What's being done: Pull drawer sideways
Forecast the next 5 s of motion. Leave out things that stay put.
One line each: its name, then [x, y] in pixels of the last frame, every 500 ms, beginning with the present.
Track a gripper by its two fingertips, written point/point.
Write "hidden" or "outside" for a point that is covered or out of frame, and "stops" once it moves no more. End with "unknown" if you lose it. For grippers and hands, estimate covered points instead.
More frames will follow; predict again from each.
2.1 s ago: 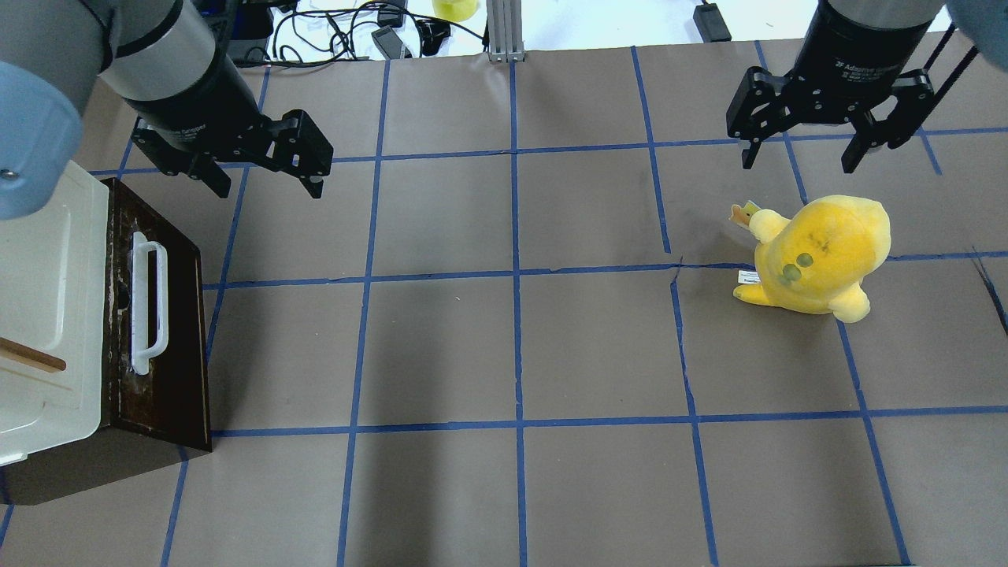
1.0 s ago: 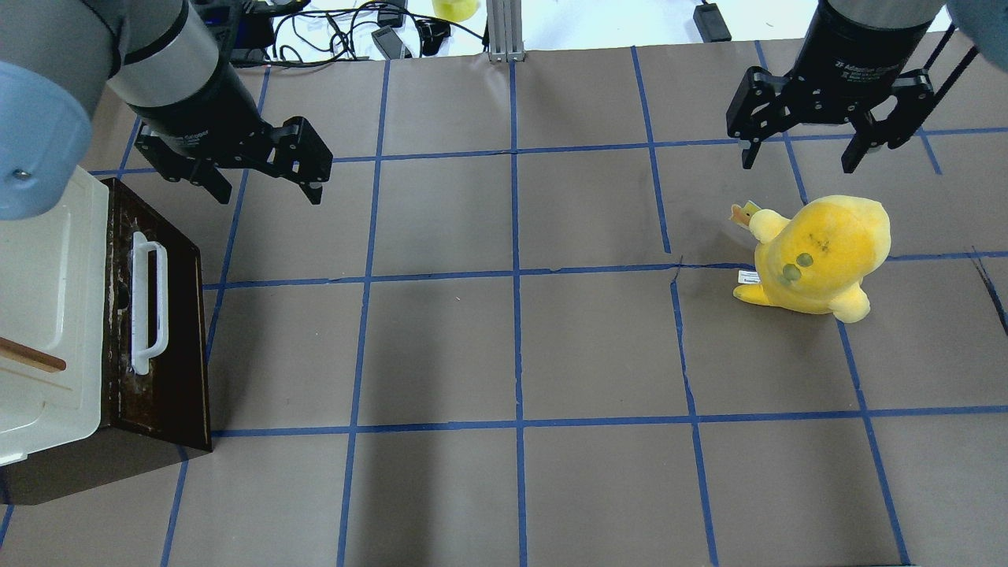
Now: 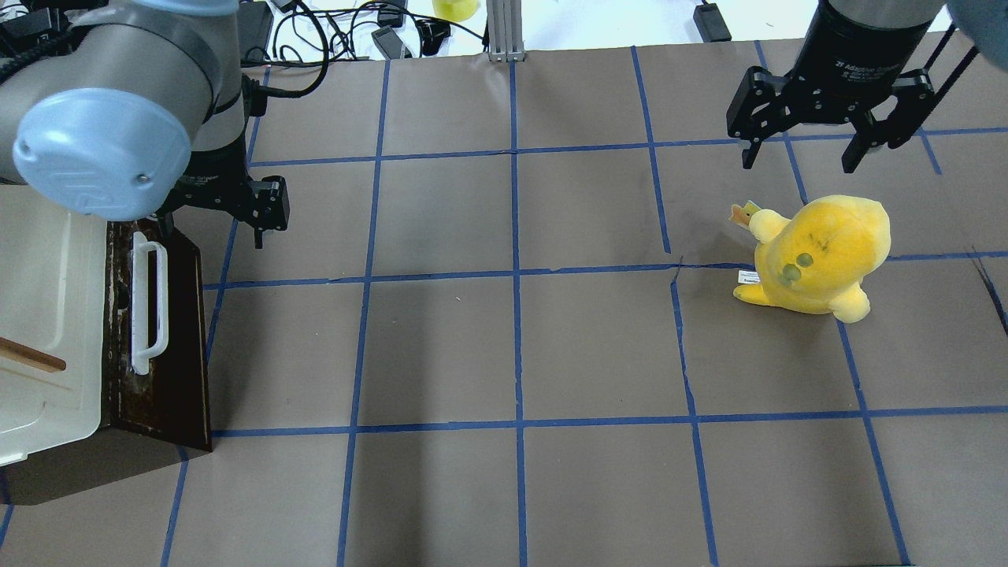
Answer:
robot's left gripper: [176, 235]/[259, 244] [157, 265]/[234, 283] [158, 259]/[227, 284] [123, 230]/[189, 265] [127, 236]/[187, 274] [142, 247]/[198, 280] [143, 276]/[198, 300] [135, 282]/[185, 307] [135, 286]/[181, 308] [137, 292]/[177, 311] [140, 299]/[173, 314]

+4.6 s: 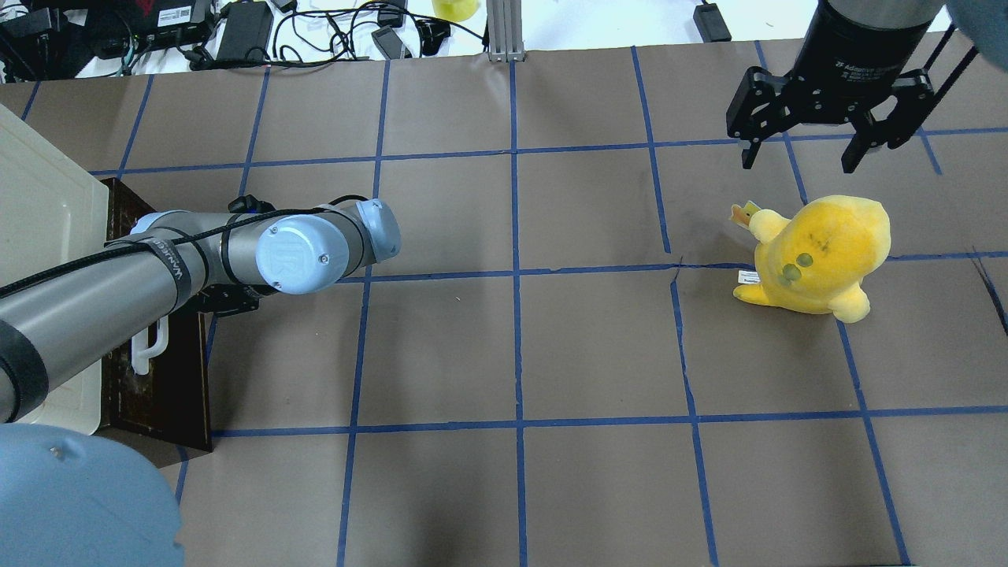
robot's left gripper: [138, 294]/[175, 312] [140, 300]/[172, 314] [143, 303]/[167, 314] [150, 307]/[160, 312] [151, 306]/[161, 310] [155, 304]/[165, 309] [161, 300]/[171, 304] [172, 293]/[182, 298] [179, 289]/[189, 294] [185, 288]/[194, 293] [201, 281]/[208, 284]

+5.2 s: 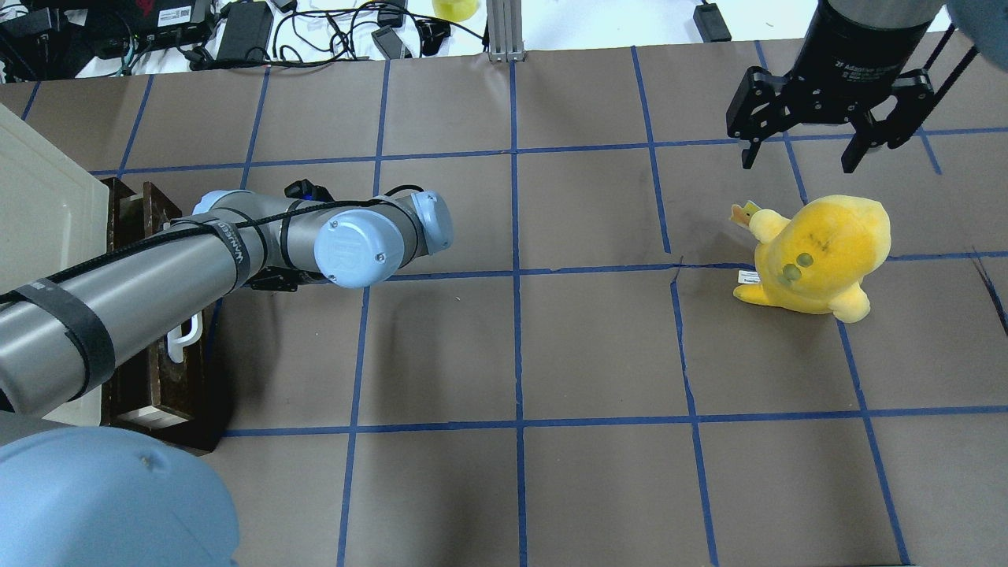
robot's left gripper: [210, 282]/[211, 282] [213, 279]/[214, 280] [184, 275]/[220, 293] [168, 287]/[205, 304] [177, 292]/[191, 299] [182, 294]/[191, 298] [188, 285]/[198, 290] [197, 285]/[207, 290] [204, 280]/[213, 284] [208, 278]/[218, 282] [214, 275]/[223, 280]

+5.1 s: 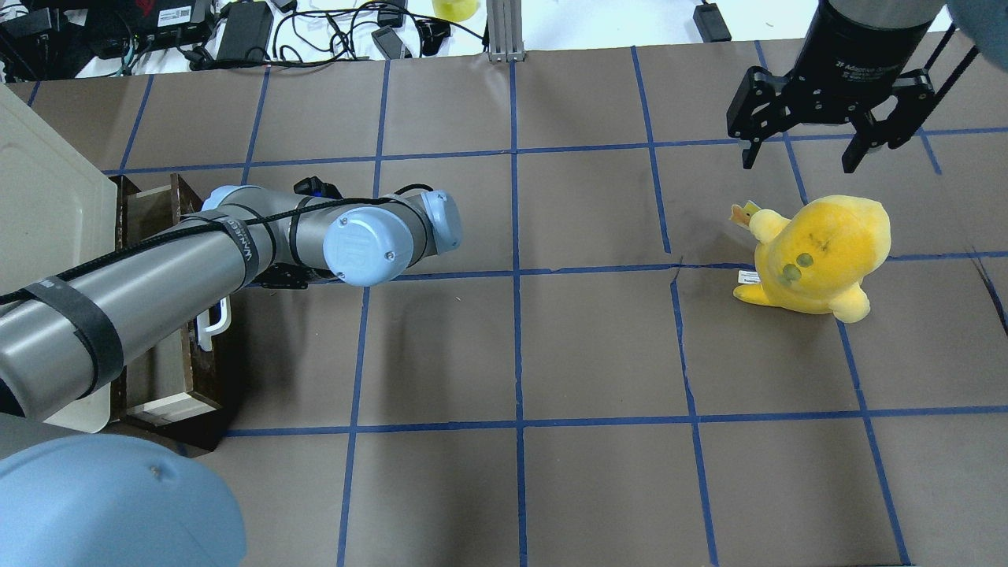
robot's left gripper: [214, 275]/[223, 280] [218, 274]/[227, 278] [225, 269]/[234, 274] [230, 270]/[239, 274] [234, 269]/[243, 273] [237, 266]/[246, 271] [240, 267]/[248, 271] [246, 265]/[255, 269] [253, 261]/[261, 266] [261, 256]/[265, 257] [266, 230]/[298, 246]

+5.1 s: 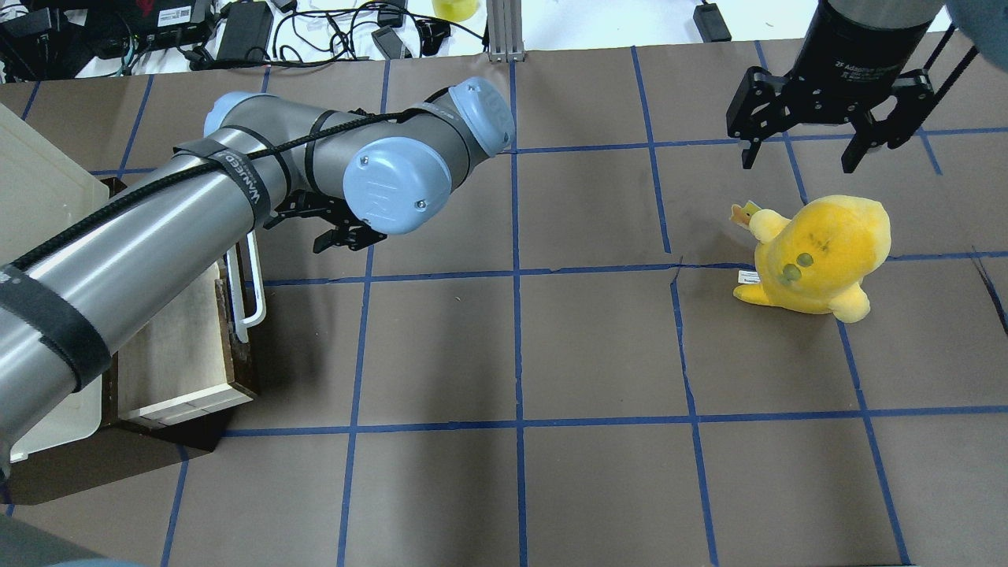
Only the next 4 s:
robot's left gripper: [270, 228]/[307, 246] [300, 198]/[369, 214] [258, 157]/[334, 167] [245, 150]/[323, 159] [248, 150]/[329, 157] [251, 151]/[334, 157] [249, 155]/[333, 157] [245, 153]/[330, 155] [240, 153]/[325, 156]

